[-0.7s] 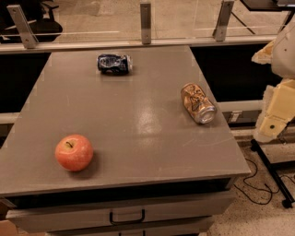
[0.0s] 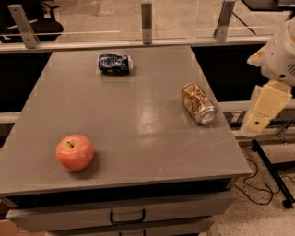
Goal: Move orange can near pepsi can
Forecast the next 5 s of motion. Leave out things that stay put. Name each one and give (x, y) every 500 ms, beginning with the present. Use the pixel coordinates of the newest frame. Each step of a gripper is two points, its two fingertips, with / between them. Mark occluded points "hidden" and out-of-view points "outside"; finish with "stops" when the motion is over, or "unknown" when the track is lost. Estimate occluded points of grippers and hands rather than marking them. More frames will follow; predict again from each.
orange can: (198, 103) (198, 103) (198, 103) (198, 103) (197, 102) (208, 91) (211, 87) (207, 84) (196, 77) (180, 69) (164, 63)
robot gripper: (247, 133)/(248, 61) (223, 127)/(237, 71) (199, 121)/(226, 80) (190, 119)/(218, 90) (189, 114)/(206, 98) (205, 100)/(217, 86) (209, 95)/(219, 81) (205, 93)/(215, 79) (194, 86)/(204, 73) (179, 78)/(189, 65) (162, 71)/(172, 59)

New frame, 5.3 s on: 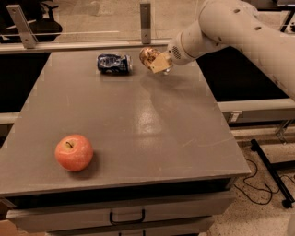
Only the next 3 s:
orange can: (155, 61) (151, 63) (146, 66) (144, 68) stops
robot gripper: (152, 69)/(162, 57) (147, 71)/(158, 59) (142, 72)/(153, 61) (137, 74)/(152, 60) (131, 77)/(159, 56) (145, 67)/(176, 45) (171, 47)/(210, 22)

